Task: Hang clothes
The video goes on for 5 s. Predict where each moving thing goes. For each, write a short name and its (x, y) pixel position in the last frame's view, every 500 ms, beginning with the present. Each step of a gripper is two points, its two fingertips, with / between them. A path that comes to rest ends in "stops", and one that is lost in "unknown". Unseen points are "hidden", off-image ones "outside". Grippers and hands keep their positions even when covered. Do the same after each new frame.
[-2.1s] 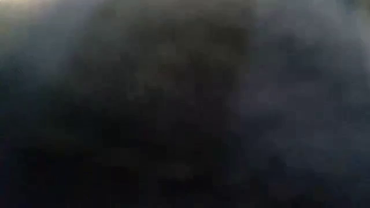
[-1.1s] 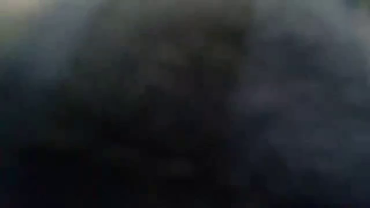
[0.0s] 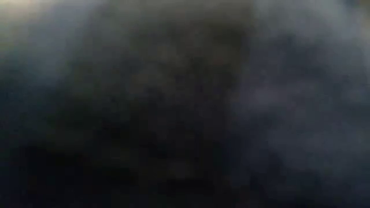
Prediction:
blue plaid shirt: (185, 104) (185, 104) (185, 104) (185, 104) (185, 104) (194, 114) (229, 150) (234, 137) (237, 134) (235, 145) (235, 147)
left gripper: outside outside outside outside outside outside (173, 80)/(171, 79) (174, 76)/(172, 76) (181, 65)/(179, 65) (206, 49)/(202, 49) (234, 66)/(227, 66)
right gripper: outside outside outside outside outside outside (261, 101)/(264, 102) (239, 37)/(241, 39) (229, 18)/(231, 20) (221, 45)/(223, 47) (229, 56)/(230, 58)

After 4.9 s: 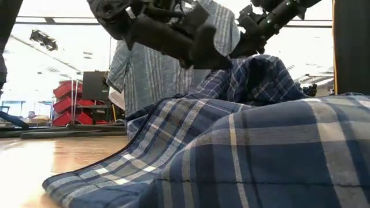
left gripper: (231, 65)/(225, 65) (246, 68)/(237, 68) (260, 70)/(249, 72) (255, 91)/(244, 87) (256, 94)/(245, 90) (254, 91)/(245, 88) (254, 88)/(246, 86) (258, 81)/(251, 79) (259, 77)/(252, 76) (253, 83)/(247, 81) (251, 86)/(245, 84)
right gripper: (228, 56)/(230, 58) (230, 57)/(232, 59) (231, 58)/(234, 60) (226, 54)/(232, 57) (258, 55)/(258, 51) (269, 80)/(272, 78) (275, 97)/(279, 97) (266, 90)/(269, 91) (252, 63)/(254, 64) (265, 71)/(266, 70) (283, 98)/(285, 96)

